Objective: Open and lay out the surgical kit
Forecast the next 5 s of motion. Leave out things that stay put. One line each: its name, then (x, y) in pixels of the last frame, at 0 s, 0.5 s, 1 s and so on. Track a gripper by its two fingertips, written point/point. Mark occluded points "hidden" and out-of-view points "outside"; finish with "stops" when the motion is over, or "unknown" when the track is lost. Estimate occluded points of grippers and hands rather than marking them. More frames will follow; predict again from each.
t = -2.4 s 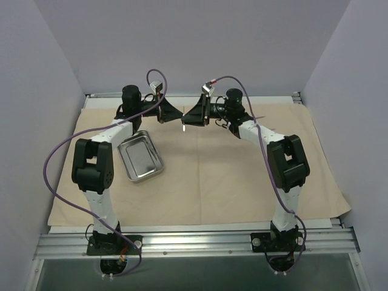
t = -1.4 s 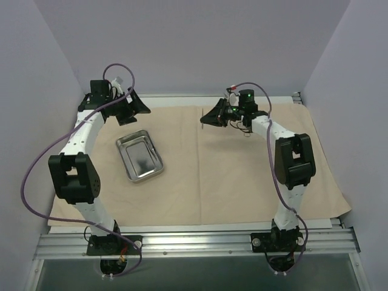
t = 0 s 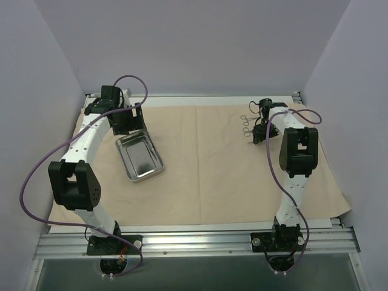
long metal tweezers: (152, 150) (152, 150) (152, 150) (152, 150) (152, 150) (152, 150) (151, 151) (151, 141) (165, 132) (181, 133) (185, 133)
robot's left gripper: (130, 133)/(146, 129) (129, 134)/(145, 130) (128, 135)/(144, 131) (131, 143)/(146, 138) (141, 153)/(150, 148) (144, 152)/(153, 147) (149, 152)/(150, 152) (147, 145)/(147, 145) (170, 136)/(170, 136) (181, 136)/(181, 136) (186, 135)/(186, 135)
robot's right gripper: (255, 142)/(256, 144) (254, 139)/(255, 141) (254, 137)/(255, 141) (253, 135)/(257, 145) (254, 121)/(265, 133) (260, 122)/(272, 134) (259, 124)/(271, 136) (237, 116)/(249, 125) (191, 114)/(199, 119) (186, 115)/(194, 119) (184, 120)/(190, 123)

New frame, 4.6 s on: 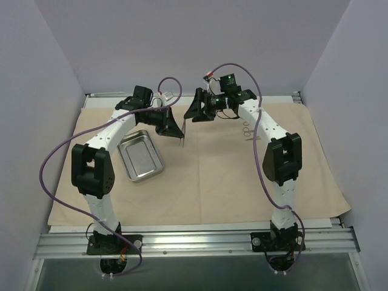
long metal tweezers: (183, 133) (186, 133) (188, 139) (187, 131) (185, 132) (184, 133) hidden (190, 158) (191, 164) (211, 151) (238, 130)
robot's left gripper: (183, 136)/(183, 136) (186, 135)/(186, 135) (182, 143)/(191, 139) (184, 147)/(191, 143) (190, 145)/(190, 145) (187, 155)/(187, 155) (192, 176)/(192, 176) (193, 175)/(193, 175) (193, 177)/(193, 177) (172, 153)/(173, 142) (138, 137)/(152, 128)
robot's right gripper: (185, 117)/(192, 121) (184, 122)/(189, 124) (185, 127)/(186, 128) (185, 122)/(185, 122) (186, 118)/(195, 121) (194, 152)/(208, 128) (199, 160)/(200, 144) (192, 165)/(190, 149) (191, 161)/(191, 158) (202, 154)/(202, 151) (237, 129)/(239, 129)

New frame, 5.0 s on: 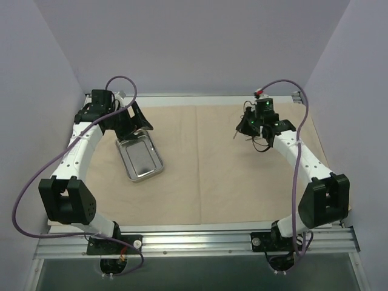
long metal tweezers: (239, 129) (260, 138) (261, 140) (261, 142) stops
robot's left gripper: (138, 137)/(152, 128) (138, 143)/(153, 135) (138, 142)/(152, 133) (139, 140)/(154, 131) (139, 141)/(153, 132) (139, 143)/(153, 134) (136, 152)/(148, 145) (138, 150)/(148, 146) (143, 148)/(148, 145) (145, 146)/(151, 142) (142, 144)/(147, 143)
robot's right gripper: (237, 129)/(239, 129) (257, 136)/(258, 138) (260, 138)/(260, 140) (256, 143)/(256, 145) (255, 144)/(255, 146) (257, 141)/(257, 146) (255, 137)/(258, 146) (249, 125)/(255, 133) (252, 131)/(258, 137) (251, 133)/(256, 139) (250, 133)/(255, 138)

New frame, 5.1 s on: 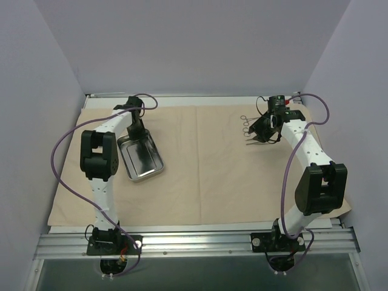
slim metal scalpel handle: (150, 151) (150, 151) (150, 151) (150, 151) (149, 151) (148, 151) (156, 146) (173, 148) (180, 152) stops
robot's left gripper: (142, 145)/(143, 145) (140, 149)/(143, 148) (143, 146)/(148, 143) (145, 146)/(149, 144) (147, 145)/(147, 145) (145, 148)/(145, 148) (157, 142)/(157, 142) (175, 146)/(175, 146) (180, 148)/(180, 148) stops
robot's right gripper: (250, 133)/(254, 138) (249, 133)/(253, 138) (249, 135)/(253, 139) (249, 135)/(253, 139) (249, 135)/(252, 139) (235, 132)/(240, 136) (199, 130)/(207, 134) (175, 140)/(178, 141) (178, 144)/(179, 145) stops

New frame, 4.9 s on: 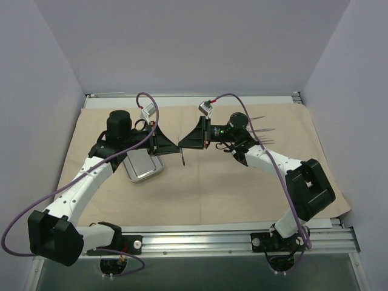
slim metal scalpel handle: (181, 152) (182, 152) (185, 152) (198, 147) (224, 148) (250, 149) (261, 150) stops
robot's left gripper: (181, 149)/(181, 149) (173, 154)/(178, 149) (149, 156)/(159, 150) (140, 152)/(152, 147) (140, 147)/(153, 143) (137, 144)/(149, 140) (137, 142)/(149, 138) (137, 141)/(149, 137) (137, 141)/(149, 137) (138, 143)/(150, 138) (140, 156)/(153, 149)
robot's right gripper: (178, 144)/(178, 145) (178, 144)/(178, 145) (182, 145)/(183, 146) (209, 137)/(210, 138) (252, 145)/(253, 147) (260, 154)/(261, 156) (262, 149)/(263, 151) (262, 149)/(262, 151) (262, 147)/(264, 153) (263, 139)/(268, 148) (236, 136)/(255, 147)

